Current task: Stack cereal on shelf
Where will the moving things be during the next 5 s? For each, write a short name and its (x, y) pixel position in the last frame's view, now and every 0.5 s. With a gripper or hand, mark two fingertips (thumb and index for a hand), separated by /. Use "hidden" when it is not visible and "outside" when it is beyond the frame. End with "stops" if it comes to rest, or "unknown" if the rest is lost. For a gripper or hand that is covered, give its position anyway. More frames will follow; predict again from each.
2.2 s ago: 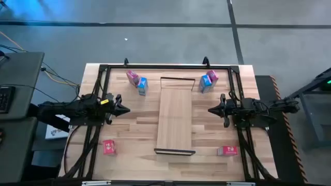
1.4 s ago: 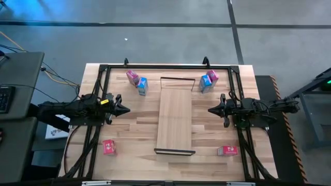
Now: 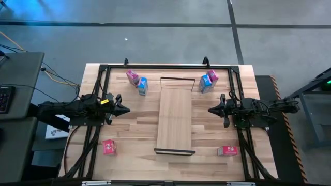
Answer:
robot's left gripper: (130, 111)/(130, 111) (130, 111)/(130, 111) (108, 75)/(108, 75) (120, 76)/(120, 76) (124, 78)/(124, 78) (130, 61)/(130, 61) (131, 55)/(136, 54) (133, 52)/(138, 51) (123, 68)/(130, 65) (125, 71)/(131, 67) (126, 75)/(132, 71)

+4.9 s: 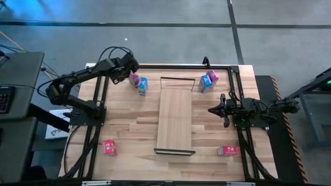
magenta cereal box: (133, 79) (133, 79) (133, 79) (133, 79) (133, 79) (134, 79) (135, 79) (135, 79) (132, 76) (130, 70) (135, 68)
robot's left gripper: (127, 76)/(133, 71) (128, 76)/(134, 71) (129, 76)/(135, 71) (128, 75)/(134, 70) (127, 77)/(133, 72) (129, 76)/(135, 71) (130, 78)/(135, 73) (129, 79)/(135, 74) (130, 78)/(133, 75) (121, 66)/(124, 64) (132, 64)/(135, 64)

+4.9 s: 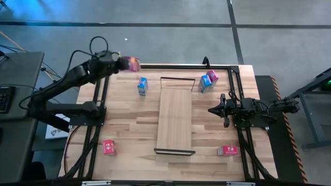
magenta cereal box: (131, 64) (150, 84) (163, 92) (167, 95) (167, 93) (168, 95) stops
robot's left gripper: (126, 62)/(129, 62) (148, 82)/(149, 84) (163, 88)/(165, 92) (166, 94)/(167, 97) (166, 91)/(169, 96) (168, 85)/(172, 91) (158, 86)/(159, 87) (159, 88)/(159, 88) (161, 93)/(161, 93) (162, 97)/(162, 97) (164, 100)/(164, 100)

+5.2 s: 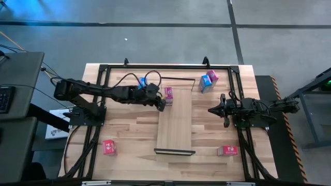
robot's left gripper: (165, 102)/(165, 102) (170, 105)/(170, 105) (172, 102)/(172, 102) (170, 100)/(170, 100) (167, 97)/(167, 97) (164, 98)/(164, 98) (153, 77)/(153, 77) (144, 72)/(144, 72) (142, 66)/(142, 66) (143, 68)/(143, 69) (143, 69)/(144, 70)
robot's right gripper: (208, 111)/(208, 111) (208, 111)/(208, 111) (208, 111)/(208, 111) (208, 111)/(208, 111) (208, 111)/(208, 111) (208, 111)/(208, 111) (208, 111)/(208, 111) (218, 93)/(218, 93) (226, 67)/(226, 67) (211, 72)/(219, 71) (209, 77)/(216, 74)

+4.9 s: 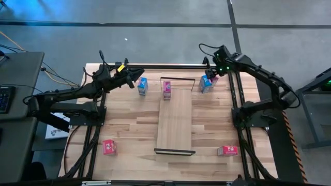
magenta cereal box: (212, 79) (212, 79) (214, 77) (217, 74) (217, 71) (204, 69) (185, 97) (180, 95) stops
human hand: outside outside outside outside (35, 166)/(33, 162) (39, 167)/(38, 163) (40, 169)/(39, 164) (39, 173)/(40, 166) (36, 175)/(36, 169) (33, 177)/(32, 172) (31, 178)/(30, 172)
robot's right gripper: (209, 76)/(217, 74) (210, 78)/(217, 74) (209, 80)/(216, 76) (212, 79)/(214, 77) (220, 70)/(223, 68) (207, 69)/(208, 66) (189, 98)/(189, 94) (181, 97)/(180, 93) (181, 98)/(180, 92) (183, 94)/(181, 87) (196, 95)/(196, 93)

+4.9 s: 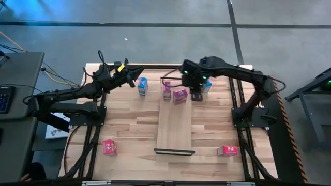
human hand: (31, 179)/(29, 174) (34, 172)/(35, 166) outside outside outside outside outside outside outside outside outside
robot's left gripper: (142, 67)/(143, 69) (142, 67)/(143, 69) (142, 67)/(143, 69) (142, 68)/(144, 69) (142, 68)/(144, 69) (143, 68)/(144, 70) (142, 69)/(144, 70) (137, 74)/(143, 77) (137, 76)/(145, 79) (137, 78)/(145, 81) (141, 77)/(150, 79)
robot's right gripper: (192, 94)/(191, 90) (188, 102)/(188, 102) (186, 100)/(186, 100) (185, 95)/(185, 95) (185, 90)/(185, 90) (186, 88)/(186, 88) (195, 81)/(195, 81) (197, 78)/(197, 78) stops

